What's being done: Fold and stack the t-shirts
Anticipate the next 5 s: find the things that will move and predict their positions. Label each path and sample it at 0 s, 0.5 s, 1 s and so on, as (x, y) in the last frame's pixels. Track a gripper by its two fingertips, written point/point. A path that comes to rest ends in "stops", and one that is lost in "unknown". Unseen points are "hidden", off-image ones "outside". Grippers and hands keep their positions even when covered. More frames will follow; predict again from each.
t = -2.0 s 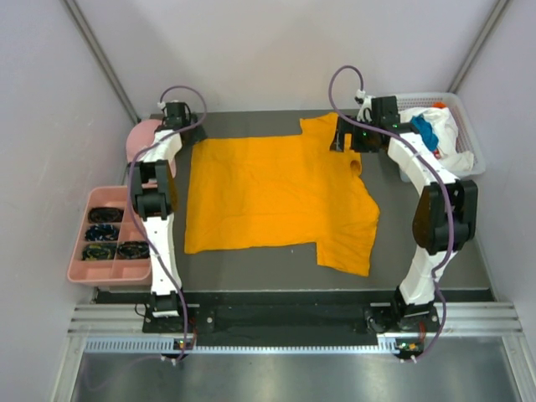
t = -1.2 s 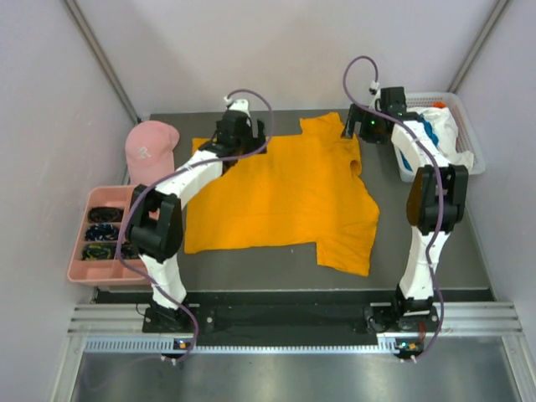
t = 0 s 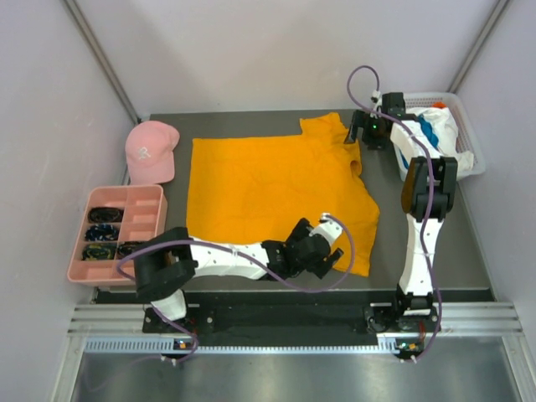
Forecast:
robot's left gripper: (304, 239)/(327, 259) (327, 249)/(347, 272) (336, 257)/(349, 273) (344, 266)/(344, 266) (343, 267)/(343, 267) (341, 267)/(341, 267) (334, 272)/(334, 272) stops
robot's right gripper: (345, 143)/(367, 148) (344, 144)/(366, 149) (344, 147)/(365, 152) (343, 148)/(365, 153) (342, 144)/(363, 149) (349, 151)/(351, 151) (351, 150)/(351, 150) (356, 143)/(356, 143) (352, 137)/(352, 137) (350, 133)/(358, 138) (349, 136)/(363, 140)

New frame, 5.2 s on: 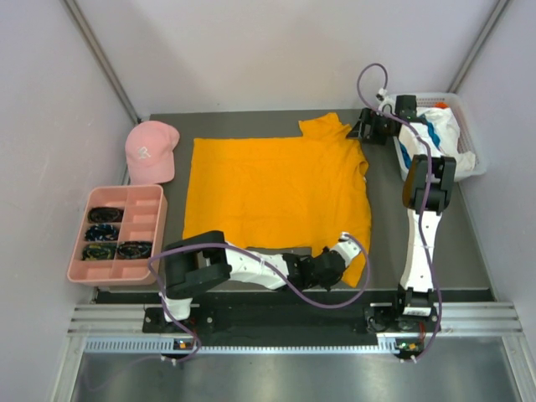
robot's left gripper: (335, 273)/(335, 273) (335, 273)/(335, 273) (336, 273)/(336, 273) (340, 268)/(347, 277) (340, 257)/(358, 280) (296, 212)/(325, 229) (233, 200)/(263, 206) (212, 205)/(241, 203) (197, 236)/(224, 227) (181, 237)/(206, 224) (182, 246)/(206, 231)
robot's right gripper: (346, 138)/(361, 141) (337, 139)/(351, 141) (339, 111)/(359, 109) (360, 136)/(386, 137) (360, 135)/(387, 138) (357, 155)/(383, 161) (339, 178)/(367, 181) (334, 206)/(363, 209) (334, 219)/(362, 222) (329, 220)/(358, 222) (327, 221)/(355, 223)

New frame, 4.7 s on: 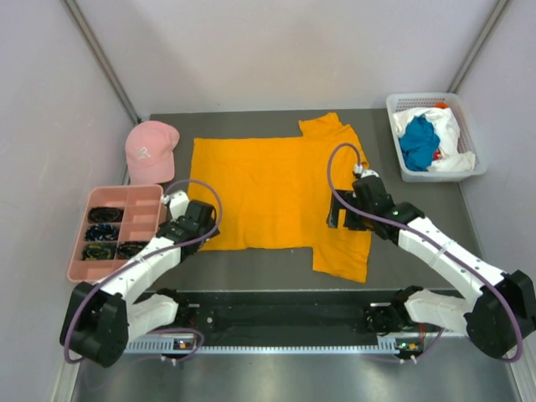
robot's left gripper: (182, 242)/(207, 229) (179, 250)/(202, 233) (172, 260)/(191, 239) (174, 264)/(187, 248) (177, 263)/(189, 248) (177, 261)/(189, 245) (179, 253)/(186, 243) (185, 251)/(191, 241) (190, 253)/(190, 253) (189, 251)/(189, 251) (193, 228)/(193, 228)
robot's right gripper: (329, 220)/(357, 222) (326, 221)/(354, 223) (320, 221)/(347, 221) (317, 220)/(343, 219) (317, 218)/(343, 217) (317, 219)/(343, 218) (317, 219)/(343, 218) (316, 218)/(342, 216) (315, 218)/(341, 217) (315, 218)/(340, 217) (318, 219)/(345, 220)

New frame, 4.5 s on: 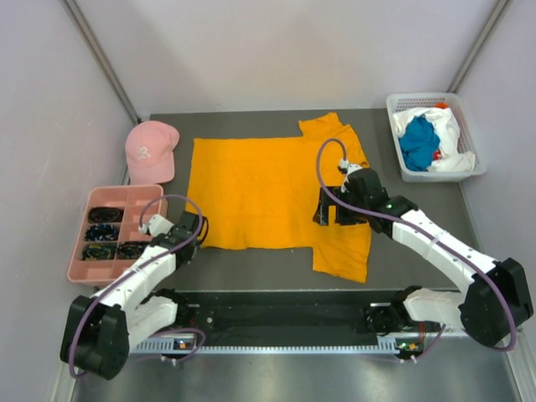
robot's left gripper: (189, 249)/(189, 249) (193, 227)/(193, 227) (202, 220)/(202, 220) (207, 216)/(207, 216) (208, 216)/(208, 216) (208, 216)/(208, 216) (208, 217)/(208, 217) (209, 217)/(209, 217) (209, 218)/(209, 218) (210, 219)/(210, 219) (198, 215)/(198, 215)
robot's right gripper: (314, 218)/(340, 217) (320, 220)/(347, 222) (351, 240)/(378, 252) (351, 261)/(380, 273) (353, 267)/(379, 279) (353, 268)/(376, 277) (353, 271)/(370, 278) (354, 275)/(365, 279) (356, 275)/(360, 277) (356, 276)/(356, 276) (358, 255)/(358, 255)

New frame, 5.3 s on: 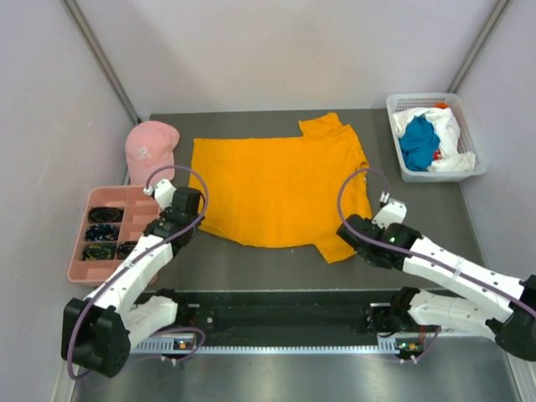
orange t-shirt: (284, 190) (284, 184) (284, 178) (284, 175) stops
robot's left gripper: (190, 217)/(190, 217) (186, 219)/(186, 219) (184, 204)/(184, 204) (185, 196)/(185, 196) (183, 186)/(183, 186) (186, 183)/(186, 183) (190, 183)/(190, 183) (192, 184)/(192, 184) (174, 185)/(194, 170) (199, 179)/(223, 166) (274, 196)/(300, 194)
robot's right gripper: (368, 243)/(368, 243) (373, 215)/(373, 215) (369, 194)/(369, 194) (368, 178)/(368, 178) (367, 168)/(367, 168) (364, 160)/(364, 160) (361, 162)/(361, 162) (360, 164)/(360, 164) (357, 159)/(368, 162) (355, 175)/(368, 178) (364, 196)/(378, 200)

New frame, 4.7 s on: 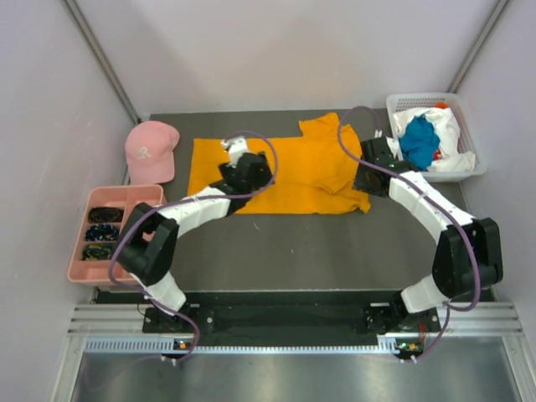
robot's left gripper: (239, 181)/(265, 173) (279, 201)/(304, 200) (280, 199)/(305, 199) (279, 199)/(305, 199) (279, 199)/(305, 199) (278, 199)/(304, 198) (276, 198)/(302, 197) (274, 198)/(300, 197) stops
robot's right gripper: (360, 187)/(373, 191) (365, 202)/(378, 207) (363, 209)/(375, 213) (362, 211)/(369, 213) (360, 203)/(367, 206) (365, 205)/(365, 205) (382, 200)/(382, 200) (390, 196)/(396, 197) (390, 196)/(397, 197) (388, 196)/(396, 198) (393, 201)/(399, 202)

